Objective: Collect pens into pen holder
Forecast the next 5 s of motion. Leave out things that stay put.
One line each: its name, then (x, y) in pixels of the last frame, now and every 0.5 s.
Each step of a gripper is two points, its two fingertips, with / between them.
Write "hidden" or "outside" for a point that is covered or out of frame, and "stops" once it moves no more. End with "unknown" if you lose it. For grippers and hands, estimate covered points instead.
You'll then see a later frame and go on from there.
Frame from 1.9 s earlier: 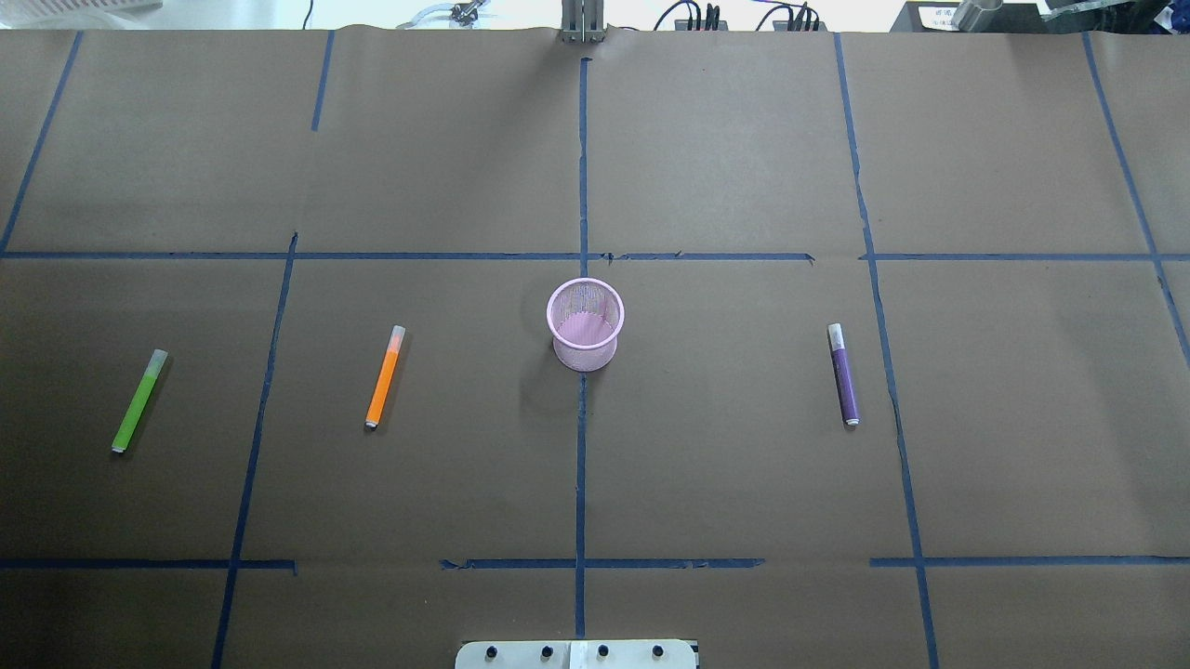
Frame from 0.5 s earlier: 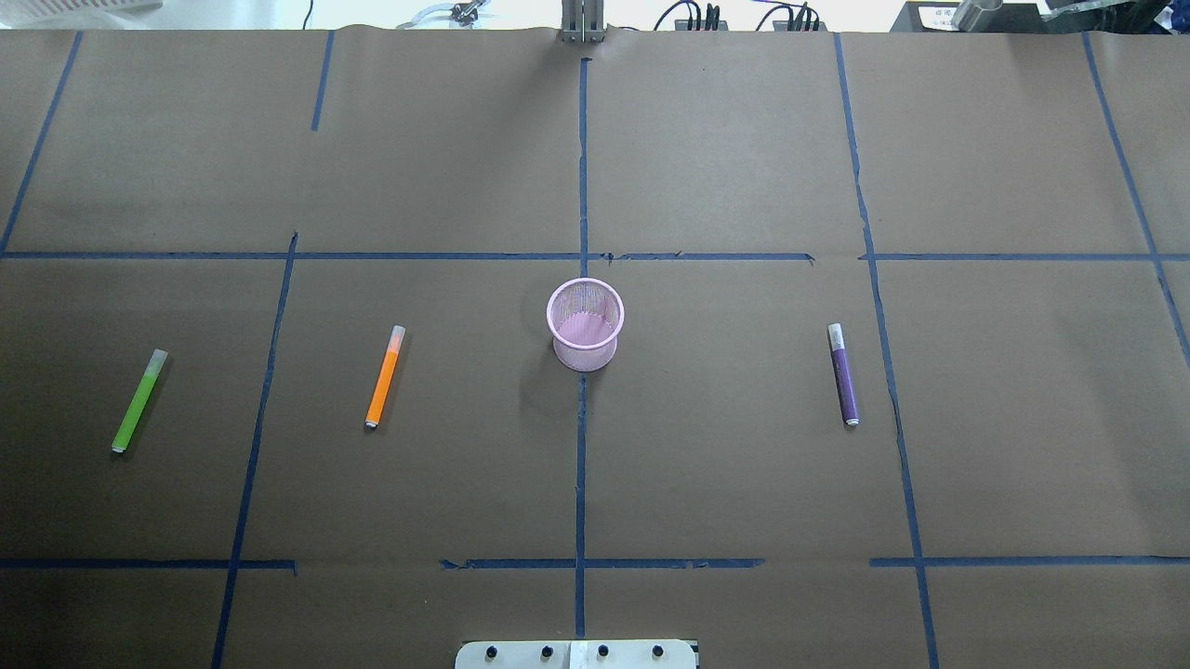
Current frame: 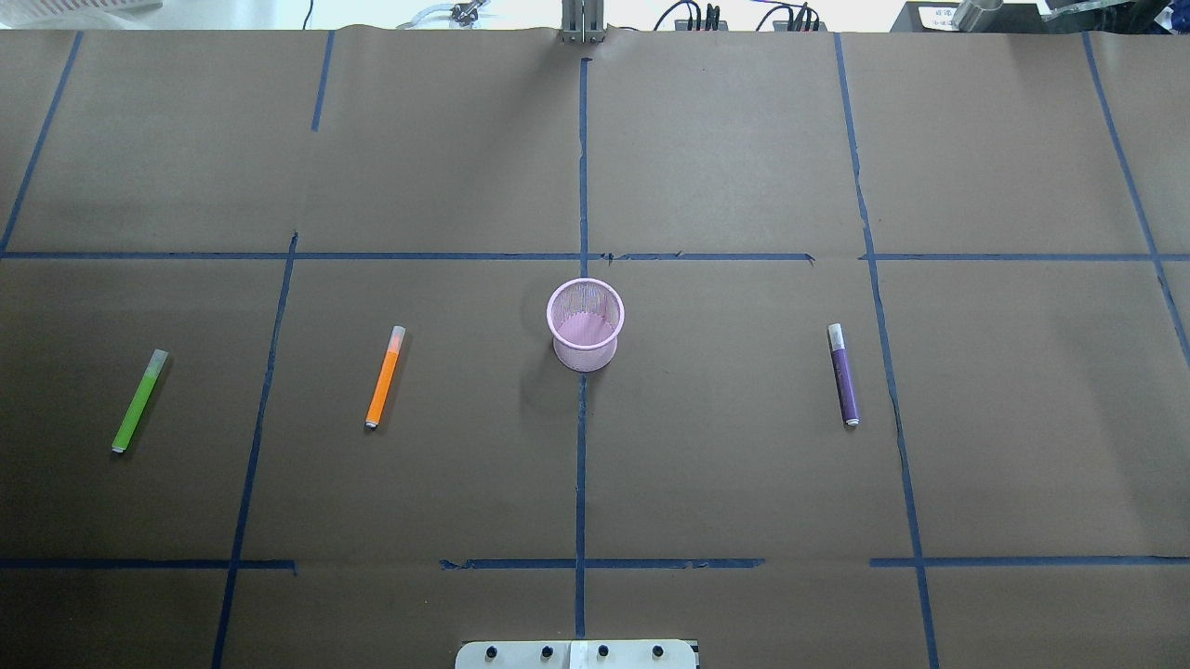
green pen: (139, 401) (139, 401) (139, 401) (139, 401) (139, 401) (138, 400) (148, 389) (214, 345) (377, 276) (526, 284) (586, 273)
robot's left gripper: outside outside/(61, 356) (86, 367)/(145, 385) (103, 377)/(162, 398) (115, 375)/(168, 394) (139, 384)/(157, 390) (152, 375)/(163, 379) (221, 327)/(231, 332) (384, 254)/(395, 260) (525, 264)/(538, 269) (579, 257)/(593, 259)

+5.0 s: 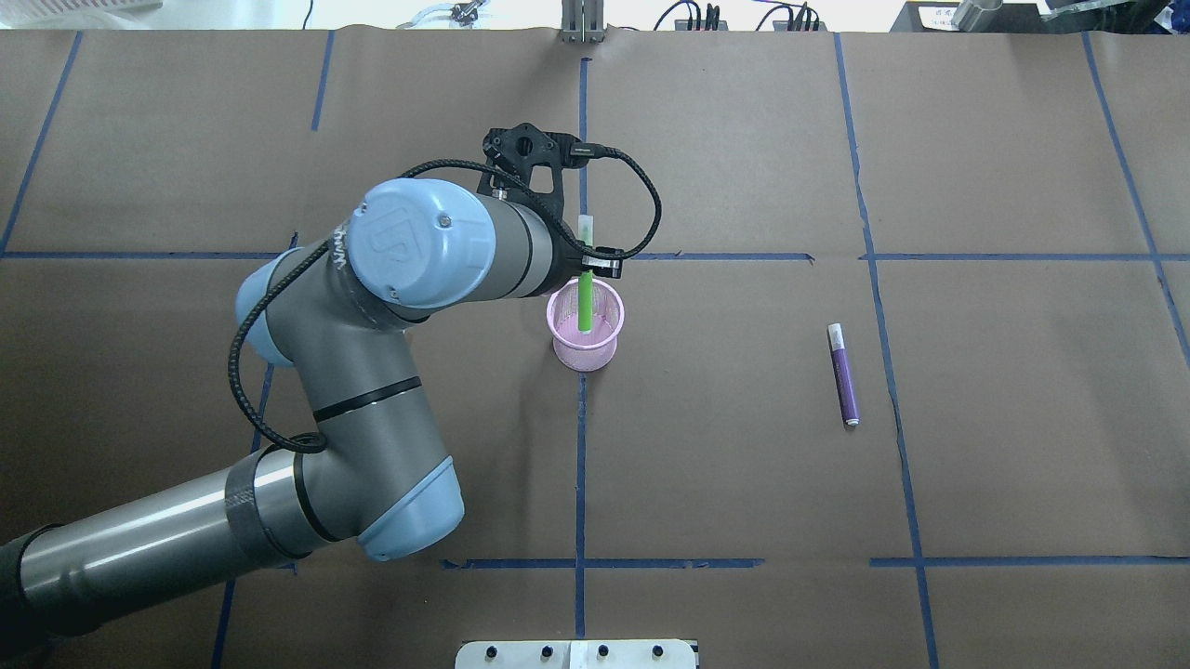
green pen: (586, 273) (586, 297) (579, 315) stops
robot's left gripper: (579, 257)/(593, 259) (582, 264)/(603, 267) (555, 260)/(622, 269) (501, 242)/(569, 248) (467, 240)/(536, 244) stops

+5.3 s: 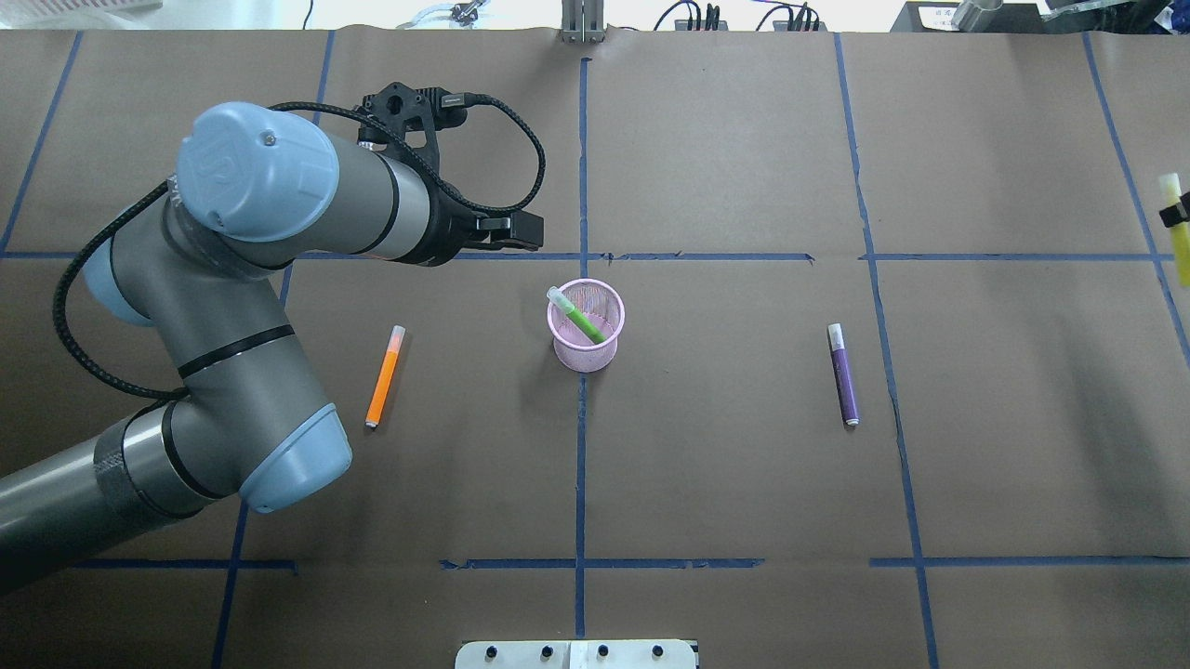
yellow pen: (1177, 230) (982, 209) (808, 213) (673, 236) (611, 259) (593, 274) (594, 294) (601, 310) stops
robot's left gripper: (461, 243)/(533, 241) (452, 243)/(524, 241) (442, 241)/(514, 239) (428, 233)/(499, 231) (421, 232)/(492, 229) (421, 231)/(491, 228) (414, 235)/(485, 232) (389, 275)/(458, 273) (342, 312)/(406, 323) (334, 336)/(396, 344) (353, 346)/(412, 351)
robot's right gripper: (1155, 221)/(1166, 218) (964, 196)/(974, 192) (797, 201)/(807, 198) (654, 224)/(666, 223) (600, 248)/(612, 247) (585, 252)/(598, 251) (572, 266)/(609, 264) (584, 264)/(652, 263) (685, 244)/(750, 251) (773, 242)/(835, 255) (792, 249)/(854, 263)

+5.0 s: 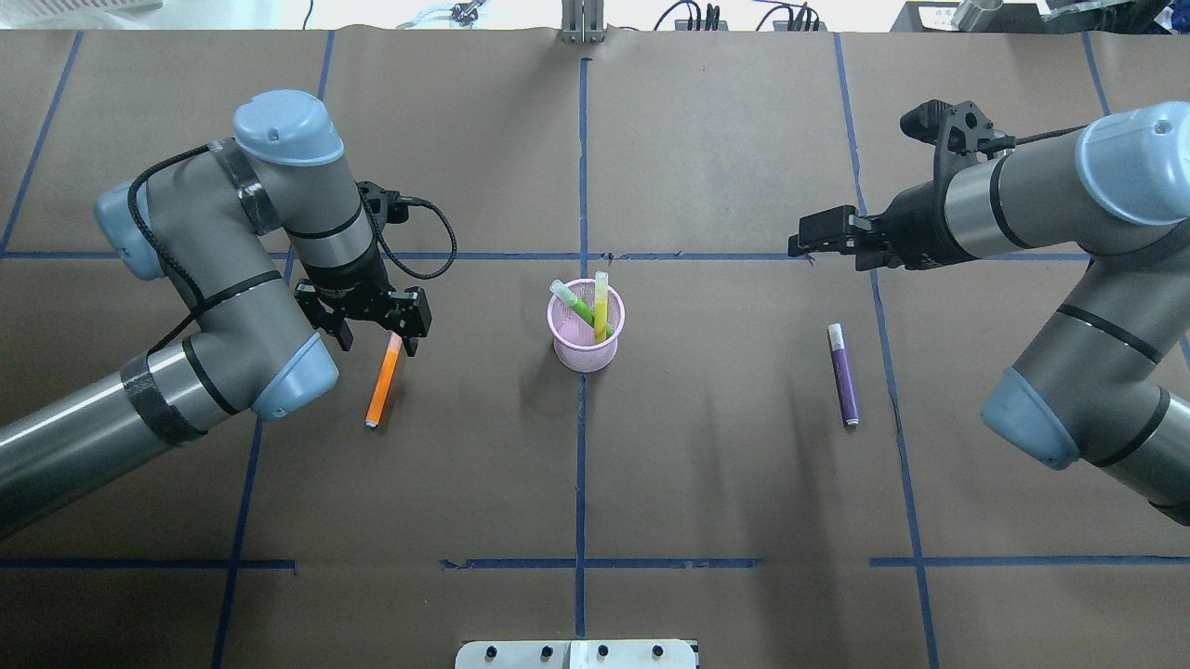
orange pen: (385, 377) (385, 377) (385, 377) (385, 377) (384, 377) (384, 374) (432, 344) (504, 277) (556, 267) (582, 281) (583, 299)
robot's left gripper: (353, 346)/(412, 351) (353, 346)/(408, 359) (365, 360)/(407, 371) (370, 364)/(405, 374) (373, 366)/(402, 374) (382, 369)/(395, 373) (426, 339)/(437, 342) (500, 263)/(514, 263) (562, 249)/(577, 247) (572, 268)/(587, 267) (571, 272)/(586, 271)

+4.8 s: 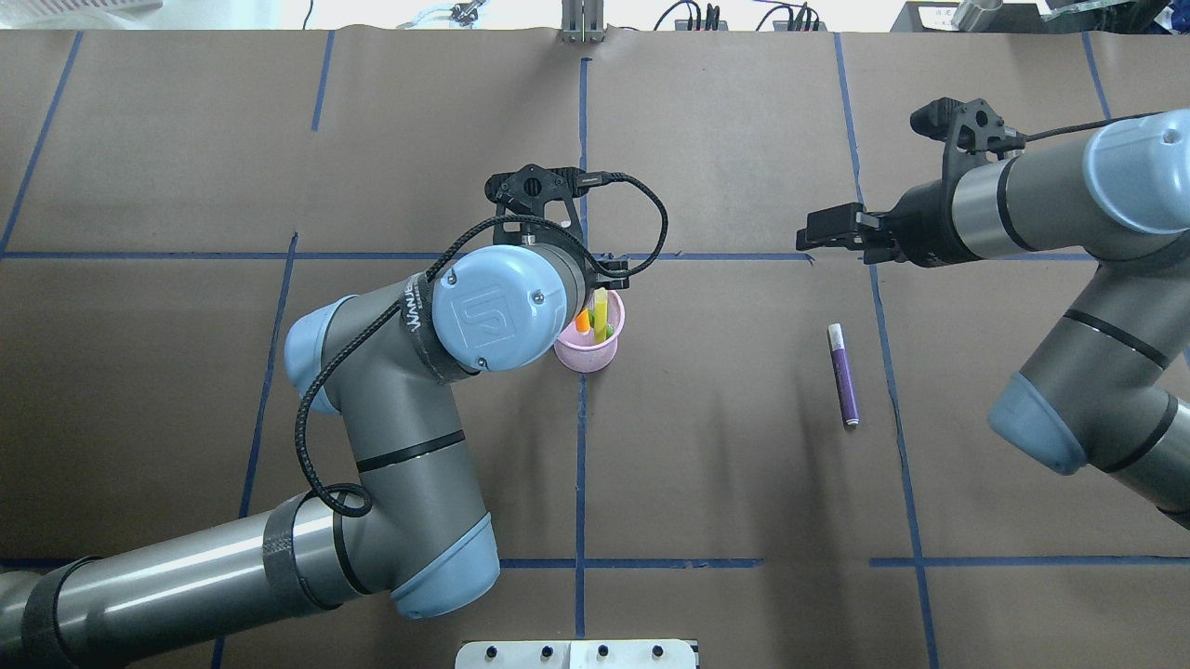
orange pen: (578, 292) (593, 313) stops
purple pen: (842, 374) (842, 374) (842, 374) (842, 374) (842, 374) (842, 374) (842, 374) (842, 374) (842, 374) (840, 378) (816, 349)
robot's left gripper: (570, 272)/(584, 271) (568, 271)/(592, 269) (545, 263)/(613, 257) (515, 229)/(591, 218) (484, 216)/(559, 203) (477, 219)/(553, 206) (470, 226)/(545, 213) (468, 226)/(544, 213) stops
robot's right gripper: (801, 244)/(863, 257) (825, 260)/(887, 273) (831, 274)/(895, 288) (823, 308)/(890, 323) (802, 350)/(860, 359) (822, 364)/(863, 366) (832, 364)/(871, 362) (821, 358)/(857, 356) (824, 360)/(857, 359) (830, 366)/(842, 365) (805, 335)/(818, 335)

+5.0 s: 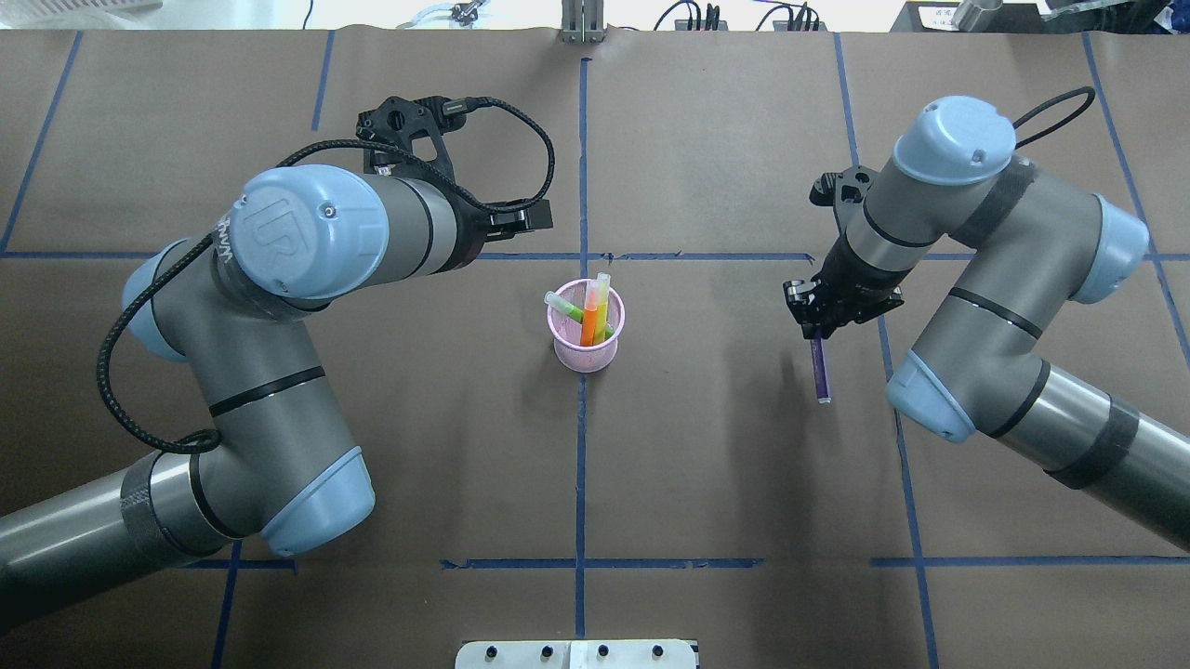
purple pen: (816, 349) (746, 301) (679, 273) (628, 262) hidden hidden hidden (576, 308) stops
robot's left gripper: (462, 231)/(536, 219) (454, 234)/(527, 222) (420, 252)/(489, 245) (401, 259)/(470, 255) (399, 258)/(467, 254) (397, 257)/(466, 253) (397, 257)/(466, 252) (388, 250)/(458, 245) (310, 216)/(379, 217) (189, 188)/(257, 202) outside/(72, 173)
robot's right gripper: (805, 335)/(818, 335) (736, 283)/(749, 281) (665, 249)/(679, 248) (614, 245)/(630, 244) (586, 246)/(601, 245) (571, 260)/(589, 258) (544, 265)/(604, 260) (561, 223)/(623, 221) (691, 180)/(749, 184) (855, 186)/(909, 188) (1059, 226)/(1111, 229)

